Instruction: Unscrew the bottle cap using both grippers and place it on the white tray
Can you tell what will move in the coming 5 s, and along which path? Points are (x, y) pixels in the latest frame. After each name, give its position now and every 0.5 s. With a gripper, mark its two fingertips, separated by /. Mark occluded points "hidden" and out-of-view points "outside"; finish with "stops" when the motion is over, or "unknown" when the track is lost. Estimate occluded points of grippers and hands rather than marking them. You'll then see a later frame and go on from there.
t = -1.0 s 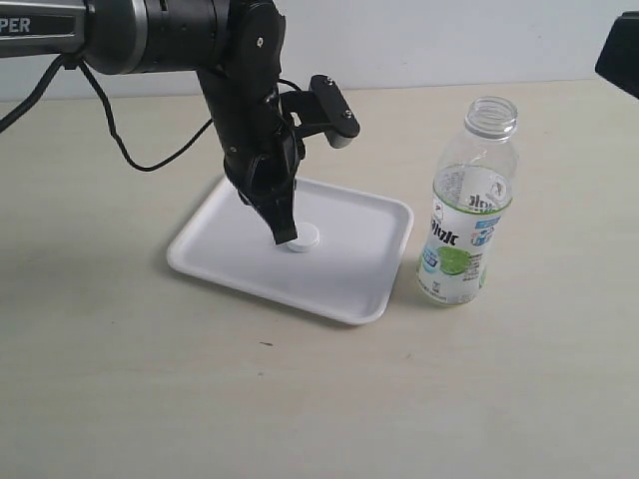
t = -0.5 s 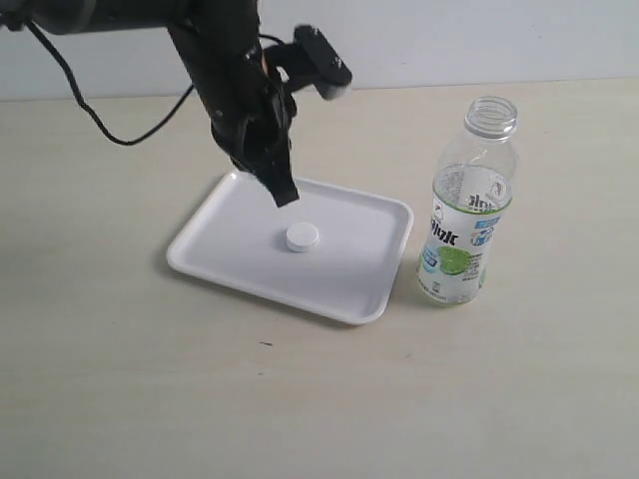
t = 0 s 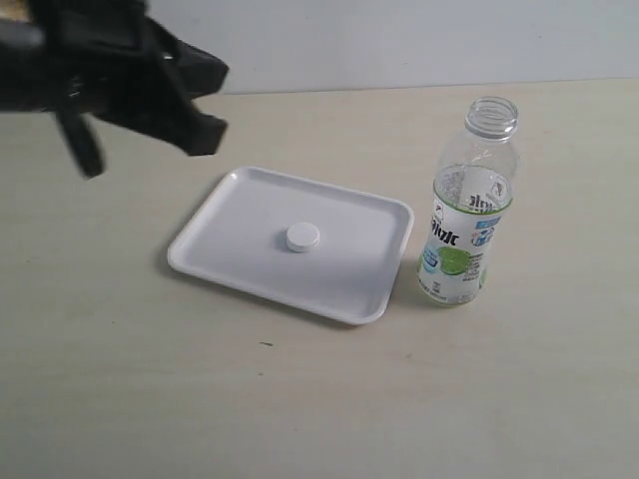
robot's left gripper: (219, 72)/(220, 72) outside outside stops
robot's right gripper: outside outside (637, 246)/(637, 245) (637, 246)/(637, 245) outside outside outside outside outside outside outside

